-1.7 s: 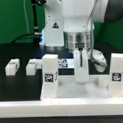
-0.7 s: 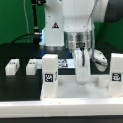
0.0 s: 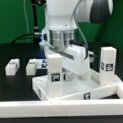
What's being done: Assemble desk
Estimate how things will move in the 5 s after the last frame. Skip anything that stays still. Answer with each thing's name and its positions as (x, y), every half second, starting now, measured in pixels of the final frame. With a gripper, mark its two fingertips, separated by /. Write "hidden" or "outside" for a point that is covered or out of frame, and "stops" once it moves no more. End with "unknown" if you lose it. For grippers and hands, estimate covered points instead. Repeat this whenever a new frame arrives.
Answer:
white desk top with two legs: (76, 79) (75, 77) (80, 78) (85, 78) (75, 76) (60, 72) (70, 75) (79, 77) (81, 78) (82, 79) (82, 81)
gripper: (66, 78)/(67, 79) (56, 77)/(58, 77) (54, 81)/(57, 81) (54, 82)/(56, 82) (49, 84)/(51, 83) (52, 86)/(52, 85) (50, 87)/(51, 86) (80, 94)/(80, 93) (79, 94)/(79, 93) (81, 97)/(81, 97) (81, 97)/(81, 96)

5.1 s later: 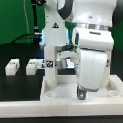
gripper: (81, 98)/(80, 96) (82, 102)/(79, 92) (81, 102)/(78, 92) (50, 75)/(55, 67) (34, 77)/(49, 72) (5, 67)/(29, 65) outside/(23, 66) outside/(12, 66) outside/(12, 63) (1, 60)/(17, 61) (9, 61)/(23, 63)

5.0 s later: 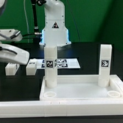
white desk top with two legs: (81, 82) (81, 82) (81, 82) (82, 82) (82, 82) (82, 82) (82, 82) (82, 80) (85, 73) (85, 68) (80, 78)
white desk leg: (32, 67) (32, 67) (32, 67) (32, 67) (32, 67) (34, 67) (36, 67) (37, 55) (43, 36) (52, 37) (43, 47)
gripper: (9, 61)/(23, 63) (13, 64)/(28, 66) (15, 63)/(30, 66) (20, 62)/(35, 64) (23, 65)/(38, 67) (26, 67)/(38, 69) (29, 67)/(35, 68) (28, 66)/(35, 67) (34, 34)/(41, 35) (48, 35)/(56, 37) (41, 38)/(49, 39)

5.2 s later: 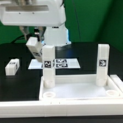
white desk top with two legs: (80, 82) (82, 79) (82, 81) (82, 82) (81, 82) stops
white desk leg: (37, 50) (46, 48) (43, 56) (41, 57) (56, 34) (66, 27) (73, 31) (81, 29) (95, 32) (101, 36) (114, 44)
gripper: (32, 40)/(40, 40) (42, 35)/(50, 36) (40, 42)/(48, 42) (38, 43)/(45, 43) (48, 22)/(55, 22) (62, 10)/(71, 9) (68, 18)/(77, 19) (82, 10)/(92, 11) (93, 14)/(104, 13) (98, 12)/(110, 12) (114, 23)/outside

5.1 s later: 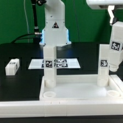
white desk leg: (117, 46) (120, 49) (122, 53) (113, 50) (114, 55) (118, 62) (120, 66) (120, 67) (118, 69) (118, 71) (119, 71)
gripper: (117, 25)/outside (118, 26)/outside outside (109, 28)/(122, 27) (104, 35)/(118, 34) (116, 45)/outside (117, 45)/outside (116, 46)/outside (115, 48)/outside (115, 51)/outside (115, 51)/outside

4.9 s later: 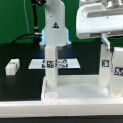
gripper: (114, 51)/outside (111, 51)/outside (107, 51)/outside (106, 47)/outside (105, 42)/outside (99, 41)/outside (100, 44)/outside (108, 54)/outside (111, 55)/outside (117, 56)/outside (116, 55)/(119, 57)

